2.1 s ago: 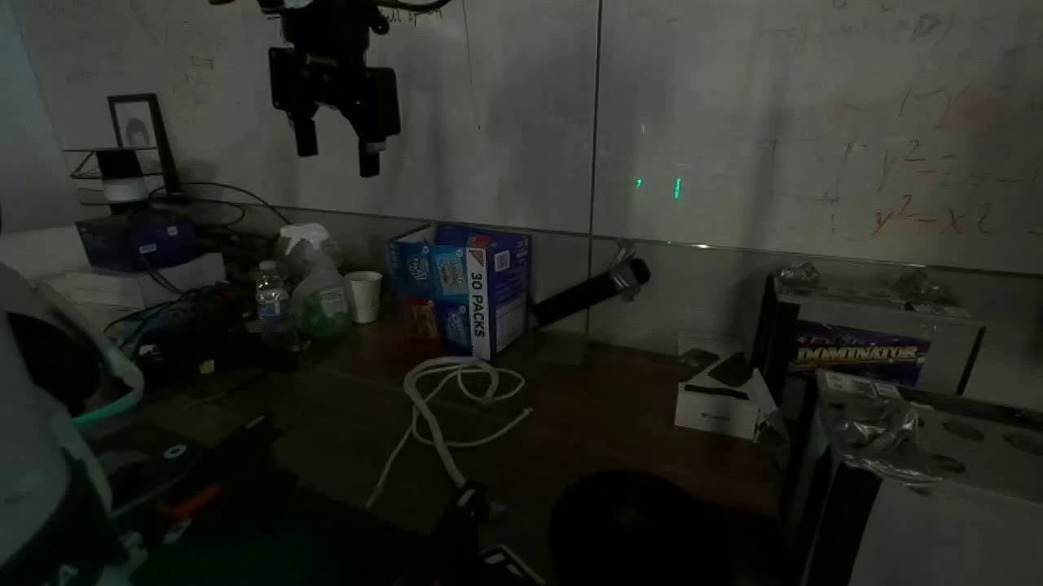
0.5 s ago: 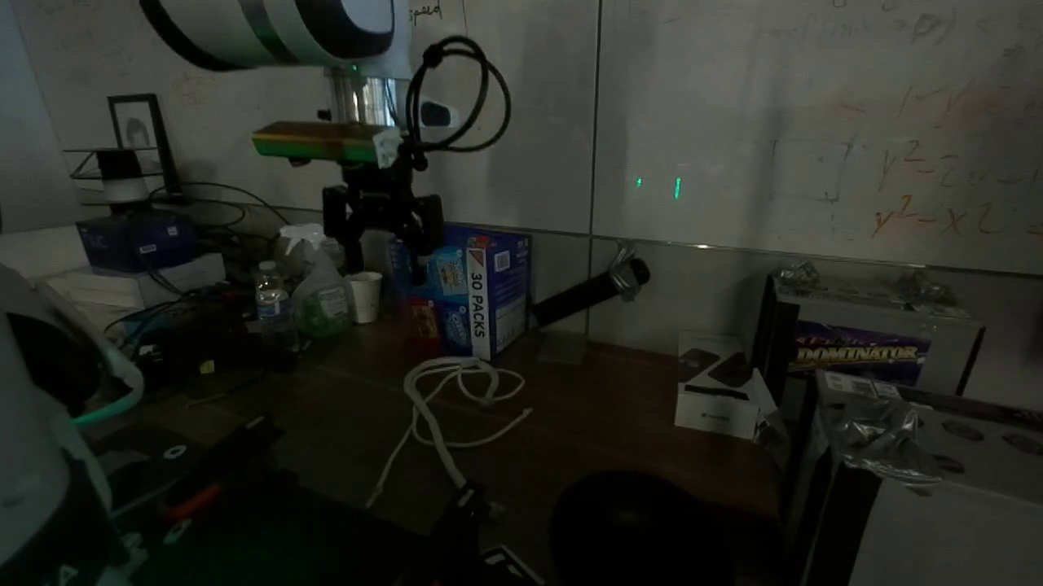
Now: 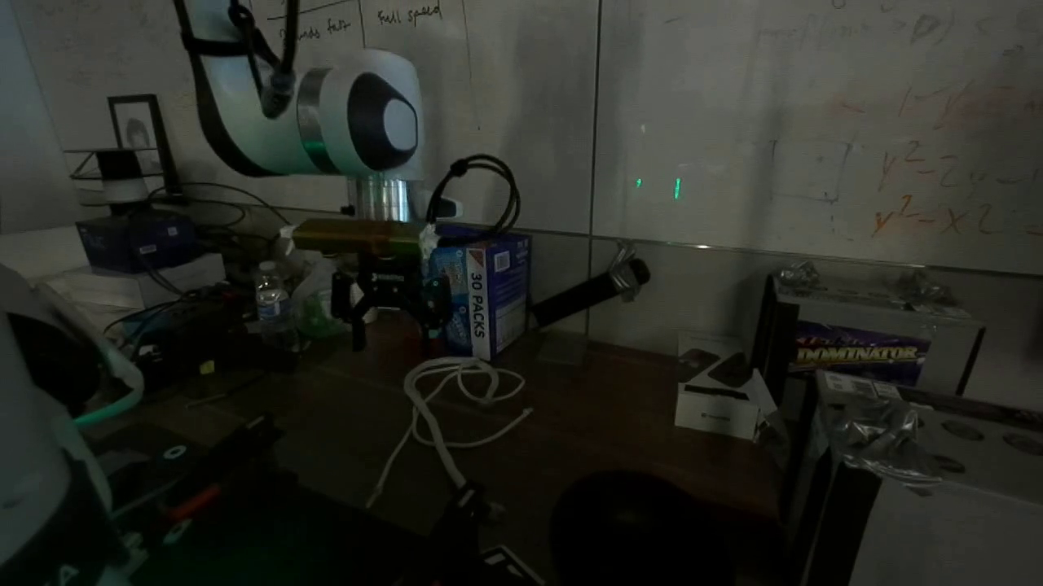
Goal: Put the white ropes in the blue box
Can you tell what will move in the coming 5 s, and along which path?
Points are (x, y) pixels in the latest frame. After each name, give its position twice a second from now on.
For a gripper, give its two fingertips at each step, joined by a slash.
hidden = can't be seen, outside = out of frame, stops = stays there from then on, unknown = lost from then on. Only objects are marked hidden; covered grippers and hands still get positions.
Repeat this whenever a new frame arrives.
thick white rope: (447, 404) (447, 404) (447, 404) (447, 404) (447, 404) (447, 404) (447, 404) (447, 404) (449, 406) (451, 406) (441, 369)
thin white rope: (453, 418) (453, 418) (453, 418) (453, 418) (453, 418) (453, 418) (453, 418) (453, 418) (454, 418) (457, 415) (448, 392)
gripper: (426, 352)/(363, 347) (427, 387)/(364, 388) (433, 391)/(376, 395) (446, 409)/(391, 413) (452, 412)/(399, 419) (451, 414)/(397, 422) (451, 416)/(398, 424) (452, 417)/(398, 425) (447, 419)/(408, 426) (430, 422)/(422, 424) (430, 412)/(423, 413)

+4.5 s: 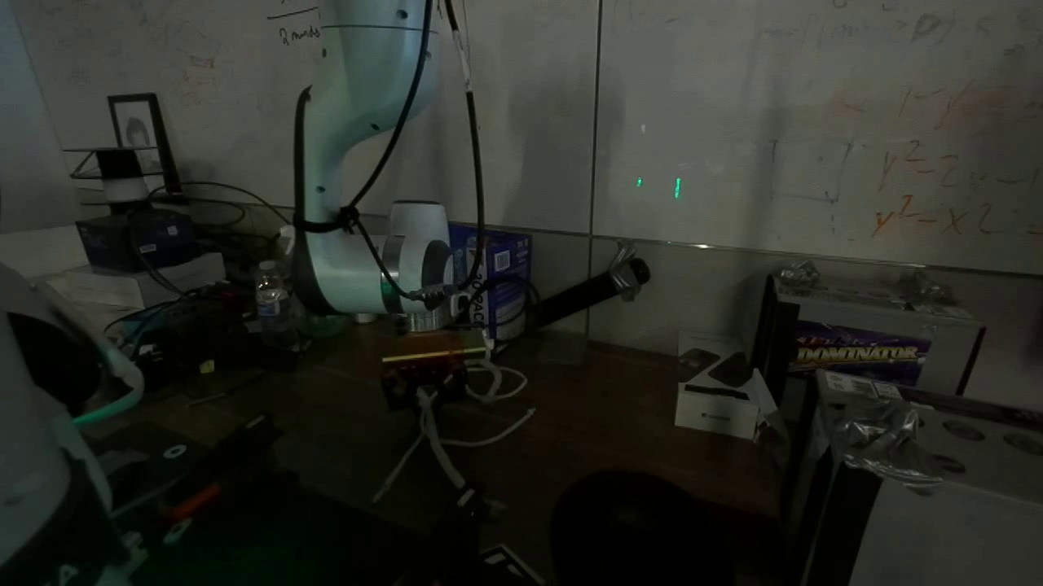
thick white rope: (451, 409) (441, 371) (431, 334) (421, 295) (412, 234) (404, 174) (428, 154) (461, 188) (462, 199) (463, 211) (460, 210)
thin white rope: (458, 417) (449, 394) (440, 371) (431, 348) (421, 313) (411, 279) (417, 274) (429, 292) (428, 303) (427, 313) (426, 313)
gripper: (432, 422)/(421, 424) (430, 415)/(423, 416) (428, 336)/(422, 336) (411, 245)/(406, 245) (405, 167)/(400, 167) (414, 113)/(409, 112) (446, 103)/(443, 102) (482, 155)/(479, 155) (495, 187)/(492, 186) (492, 193)/(489, 192) (487, 192)/(483, 191)

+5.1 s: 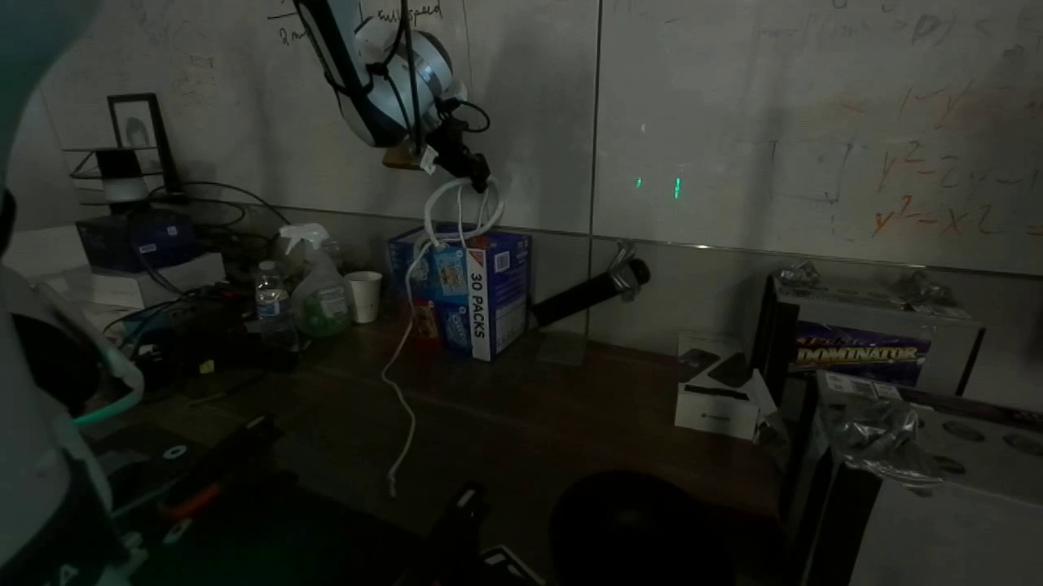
thick white rope: (460, 210) (443, 211) (430, 211) (441, 209) (449, 207) (456, 220) (459, 231) hidden hidden hidden hidden
thin white rope: (425, 313) (420, 311) (416, 309) (418, 308) (420, 306) (422, 315) (421, 326) (413, 351) (409, 361) stops
gripper: (485, 190)/(482, 190) (456, 174)/(453, 174) (438, 179)/(434, 180) (456, 175)/(451, 177) (461, 174)/(457, 175) (467, 189)/(463, 191) (482, 211)/(478, 212) (486, 216)/(471, 220) (493, 213)/(456, 221) (472, 203)/(432, 211) (435, 202)/(393, 208)

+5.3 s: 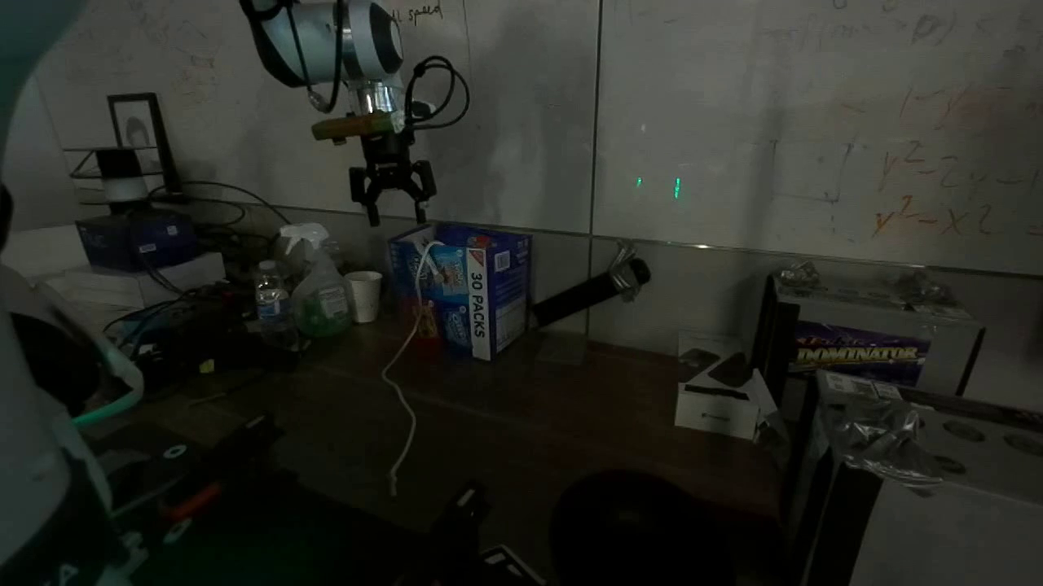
gripper: (422, 224)/(378, 228) (421, 293)/(370, 295) (432, 340)/(376, 339) (434, 385)/(377, 383) (444, 418)/(387, 419) (438, 430)/(382, 431) (436, 432)/(380, 434) (437, 433)/(381, 435) (428, 433)/(392, 434) (413, 433)/(407, 433) (414, 424)/(408, 424)

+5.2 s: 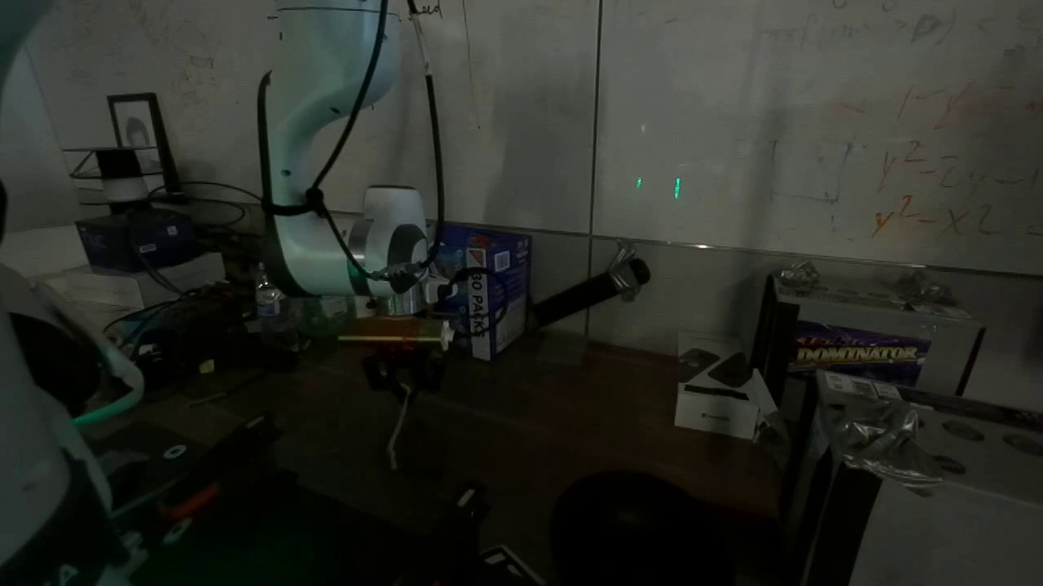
thin white rope: (407, 353) (406, 327) (418, 298) (422, 273) (426, 250) (434, 237) (437, 247) (440, 262) (437, 271) (432, 276) (429, 278)
gripper: (411, 407)/(405, 407) (415, 338)/(410, 338) (423, 263)/(419, 263) (424, 227)/(420, 227) (430, 186)/(426, 186) (440, 161)/(436, 161) (469, 196)/(466, 196) (489, 235)/(485, 235) (494, 244)/(490, 244) (501, 245)/(481, 244) (486, 222)/(455, 223)

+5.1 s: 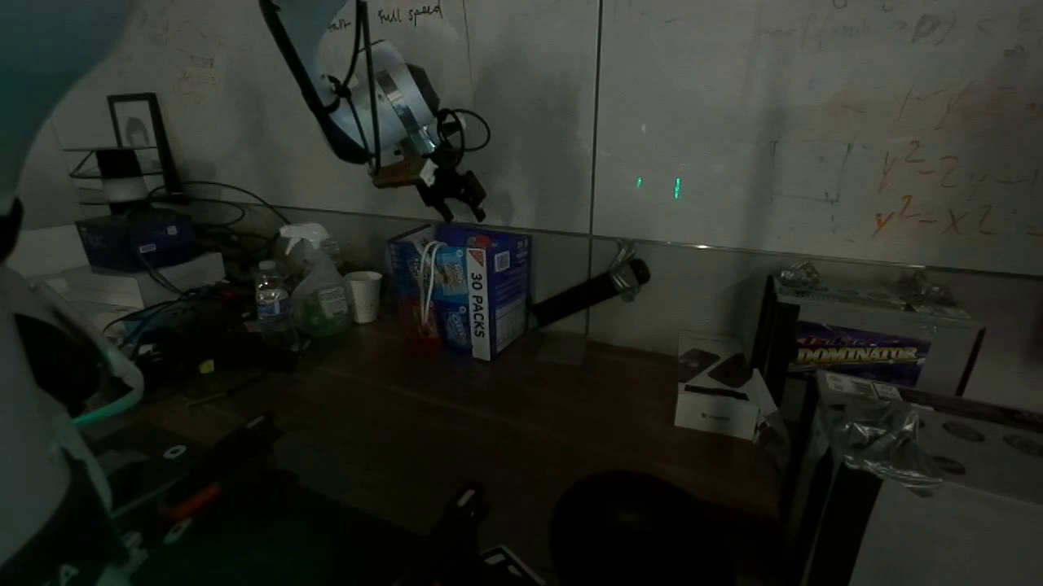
gripper: (481, 219)/(451, 220) (442, 205)/(411, 211) (424, 230)/(389, 233) (437, 263)/(395, 263) (427, 272)/(385, 268) (430, 263)/(387, 260) (447, 263)/(405, 262) (450, 266)/(407, 266) (450, 267)/(410, 267) (442, 277)/(427, 277) (434, 277)/(429, 277)

